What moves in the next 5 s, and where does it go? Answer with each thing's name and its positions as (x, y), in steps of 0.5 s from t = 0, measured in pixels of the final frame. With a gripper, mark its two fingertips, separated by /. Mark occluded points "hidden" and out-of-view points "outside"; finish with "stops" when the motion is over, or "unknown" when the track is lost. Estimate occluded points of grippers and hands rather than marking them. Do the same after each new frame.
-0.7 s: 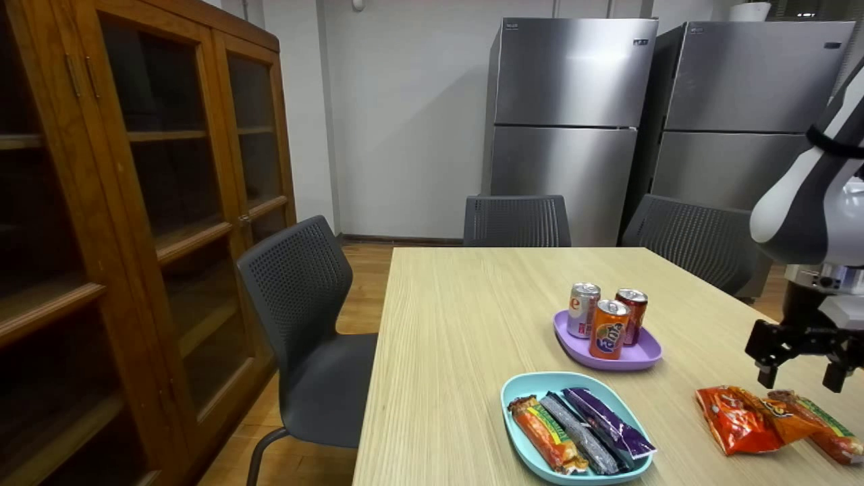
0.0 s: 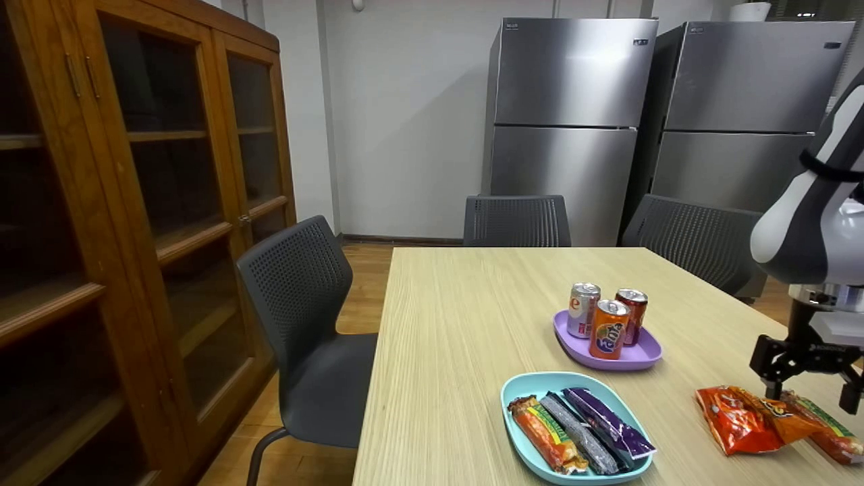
orange and green snack bar: (818, 427) (818, 427) (818, 424) (808, 396) (778, 373) (734, 367) (693, 366) (661, 367) (639, 368) (617, 375) (595, 381)
red-orange chip bag: (751, 420) (751, 420) (751, 420) (751, 420) (746, 421) (736, 423) (720, 425) (707, 425) stops
gripper: (843, 410)/(776, 404) (836, 418)/(777, 413) (816, 414)/(786, 412) (806, 385)/(777, 383) (779, 355)/(752, 354) (726, 347)/(702, 348) (677, 351)/(656, 356) (648, 350)/(628, 356) (626, 350)/(606, 355) (601, 352)/(583, 359) (578, 358)/(559, 365)

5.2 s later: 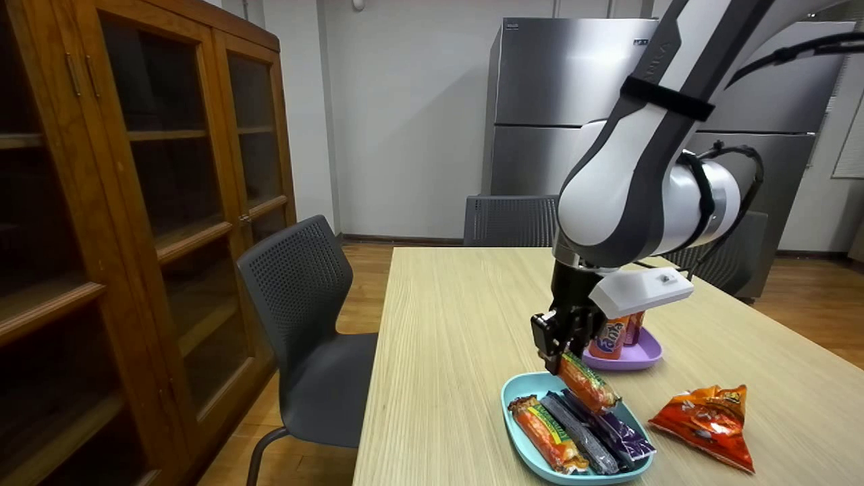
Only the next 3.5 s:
orange and green snack bar: (586, 383) (580, 401) (574, 418) stops
gripper: (570, 363)/(552, 371) (565, 382)/(547, 392) (568, 385)/(545, 398) (579, 369)/(540, 388) (594, 338)/(555, 353) (628, 308)/(588, 317) (644, 301)/(603, 310) (643, 302)/(603, 310)

